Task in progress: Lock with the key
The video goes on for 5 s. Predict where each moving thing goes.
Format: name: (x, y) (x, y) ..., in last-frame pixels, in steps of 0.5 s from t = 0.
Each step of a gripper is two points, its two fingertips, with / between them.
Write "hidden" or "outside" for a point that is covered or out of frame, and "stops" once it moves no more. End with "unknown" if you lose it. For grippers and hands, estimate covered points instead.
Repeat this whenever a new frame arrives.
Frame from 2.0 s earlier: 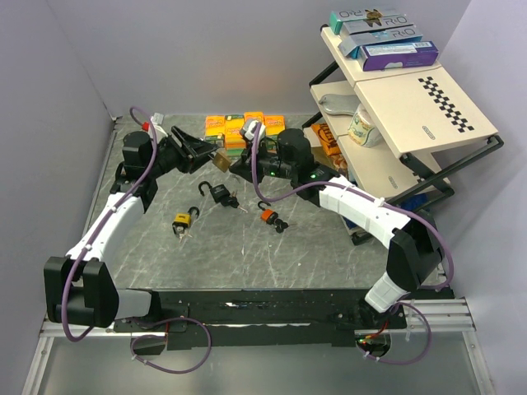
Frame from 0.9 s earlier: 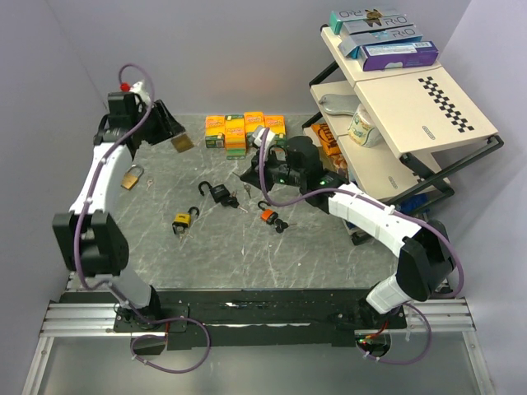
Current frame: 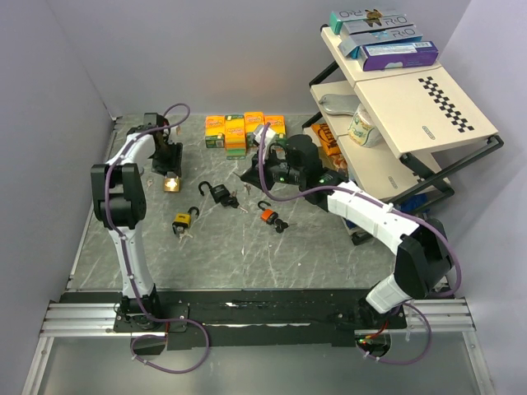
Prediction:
small silver keys: (245, 185) (242, 183) (235, 178) (227, 173) (226, 172) (208, 176) (196, 180) stops
robot's left gripper: (168, 175)/(181, 175) (167, 171)/(187, 171) (183, 156)/(198, 158) (224, 172)/(231, 178) (227, 172)/(227, 172) (204, 163)/(204, 163) (194, 178)/(195, 178) (191, 181)/(194, 180) (181, 169)/(202, 166) (150, 139)/(172, 133) (142, 146)/(166, 139)
robot's right gripper: (242, 177)/(242, 177) (240, 176)/(240, 176) (233, 165)/(233, 165) (225, 165)/(225, 165) (224, 166)/(224, 166) (233, 165)/(248, 154) (240, 178)/(255, 165) (240, 178)/(255, 165) (230, 178)/(247, 166) (215, 193)/(234, 180) (213, 196)/(232, 184)

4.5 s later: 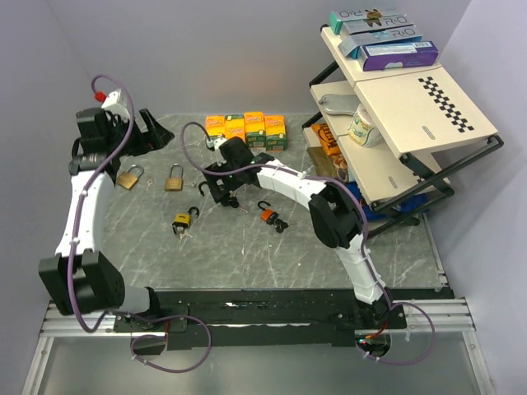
black padlock: (216, 192) (216, 192) (216, 192) (222, 194) (234, 203) (236, 202) (243, 209) (233, 201) (234, 202) (235, 194) (235, 183)
large black-headed keys: (235, 202) (235, 202) (235, 202) (243, 204) (254, 211) (255, 211) (266, 216) (263, 214) (263, 216) (260, 201) (261, 189)
robot's left gripper: (149, 141)/(172, 134) (141, 146)/(166, 139) (140, 150)/(165, 142) (145, 155)/(169, 147) (151, 160)/(174, 152) (153, 162)/(175, 154) (173, 174)/(188, 174) (203, 191)/(206, 204) (223, 208)/(223, 217) (223, 210)/(223, 211) (223, 186)/(224, 187)
robot's right gripper: (215, 194)/(234, 181) (213, 197)/(232, 184) (216, 197)/(229, 188) (226, 202)/(238, 193) (238, 212)/(250, 201) (240, 211)/(252, 201) (249, 212)/(257, 199) (241, 205)/(244, 189) (240, 212)/(242, 194) (241, 215)/(242, 193) (251, 206)/(253, 179)

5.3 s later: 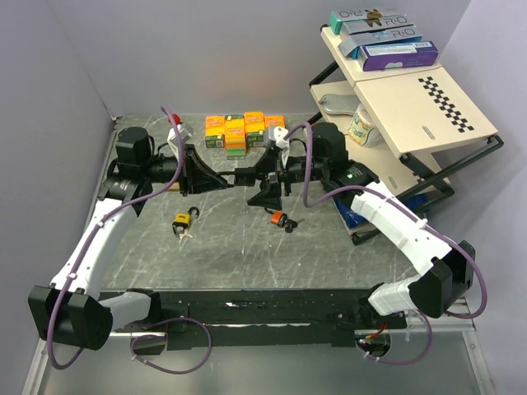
black padlock: (238, 177) (239, 176) (239, 175) (240, 171) (243, 169) (241, 173) (234, 177) (226, 163) (218, 156) (211, 156) (216, 186)
large black-headed keys: (264, 183) (268, 188) (269, 184) (271, 179) (272, 178) (269, 182) (262, 188) (251, 179) (238, 174) (228, 173) (224, 198)
robot's left gripper: (226, 183)/(226, 184) (226, 182)/(226, 182) (228, 181)/(228, 182) (236, 179)/(236, 180) (240, 175)/(240, 176) (243, 181)/(243, 182) (230, 176)/(230, 177) (200, 162)/(212, 158) (210, 160)/(216, 150) (218, 157)/(223, 149) (213, 153)/(215, 149)
robot's right gripper: (247, 201)/(249, 173) (244, 190)/(244, 177) (244, 187)/(243, 180) (244, 183)/(242, 176) (242, 179)/(240, 171) (242, 187)/(240, 180) (234, 190)/(234, 183) (222, 178)/(225, 172) (210, 161)/(214, 154) (203, 164)/(207, 156) (203, 171)/(212, 153)

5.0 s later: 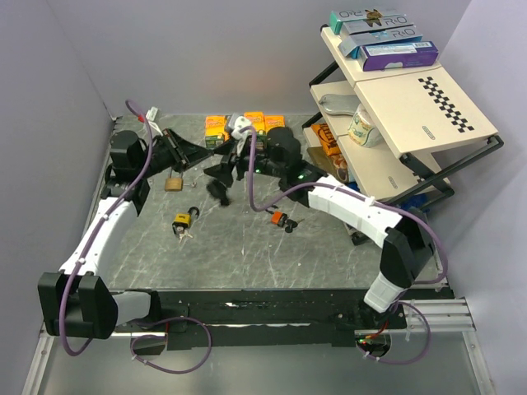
black padlock: (217, 188) (250, 229) (275, 259) (275, 259) (275, 259) (275, 259) (260, 240) (211, 177) (190, 151) stops
large black-headed keys: (224, 200) (246, 221) (263, 237) hidden hidden hidden hidden (201, 171) (201, 172) (203, 174) (203, 176)
robot's left gripper: (212, 152)/(213, 151) (199, 167)/(211, 168) (243, 222)/(235, 249) (280, 244)/(261, 266) (287, 251)/(269, 268) (280, 252)/(267, 265) (263, 231)/(260, 245) (200, 154)/(212, 150) (187, 156)/(196, 144) stops
robot's right gripper: (205, 171)/(214, 151) (238, 187)/(247, 170) (275, 203)/(288, 188) (281, 191)/(297, 181) (284, 189)/(301, 179) (283, 189)/(300, 179) (280, 180)/(297, 170) (260, 159)/(273, 149) (209, 168)/(219, 158) (197, 173)/(205, 165) (199, 167)/(199, 167)

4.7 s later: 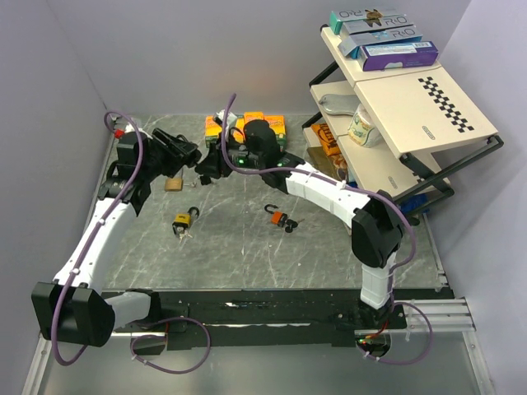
black padlock: (189, 152) (189, 152) (161, 141) (138, 190) (127, 220) (123, 217) (123, 217) hidden hidden hidden (123, 217)
large black-headed keys: (203, 175) (202, 177) (207, 201) (217, 200) (220, 200) (220, 196) (216, 189) (212, 189) (206, 189) (179, 197) (143, 219)
robot's left gripper: (187, 157)/(195, 145) (185, 156)/(193, 144) (160, 144)/(169, 131) (132, 188)/(148, 185) (122, 222)/(137, 221) (114, 220)/(133, 220) (130, 170)/(155, 175) (203, 186)/(214, 197) (213, 190)/(214, 190) (175, 186)/(176, 187) (145, 216)/(146, 217)
robot's right gripper: (195, 170)/(198, 167) (200, 168)/(200, 168) (206, 187)/(206, 187) (218, 191)/(218, 191) (219, 191)/(219, 191) (221, 191)/(221, 191) (216, 175)/(216, 175) (208, 176)/(208, 176) (207, 182)/(207, 182) (220, 182)/(234, 170) (238, 187)/(250, 170)

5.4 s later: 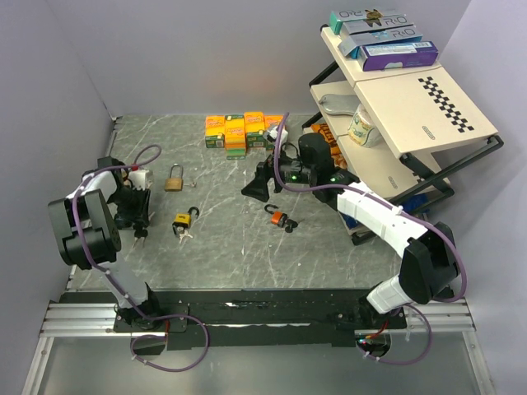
yellow padlock with keys: (184, 221) (184, 221) (184, 221) (184, 221) (186, 219) (212, 176) (230, 144) (233, 142) (245, 156) (252, 175) (251, 186)
robot's left gripper: (140, 222)/(148, 223) (143, 189)/(168, 195) (160, 197)/(186, 197) (176, 219)/(196, 220) (181, 217)/(193, 216) (215, 162)/(224, 156) (228, 146)/(234, 137) (232, 146)/(238, 137) (202, 144)/(213, 136) (224, 164)/(232, 166) (237, 184)/(240, 186)
robot's right gripper: (242, 190)/(255, 174) (248, 188)/(262, 170) (261, 191)/(276, 170) (264, 203)/(280, 184) (262, 199)/(279, 183) (239, 169)/(257, 158) (223, 158)/(240, 150) (227, 150)/(235, 147) (240, 164)/(246, 158) (254, 183)/(256, 172) (253, 191)/(253, 180)

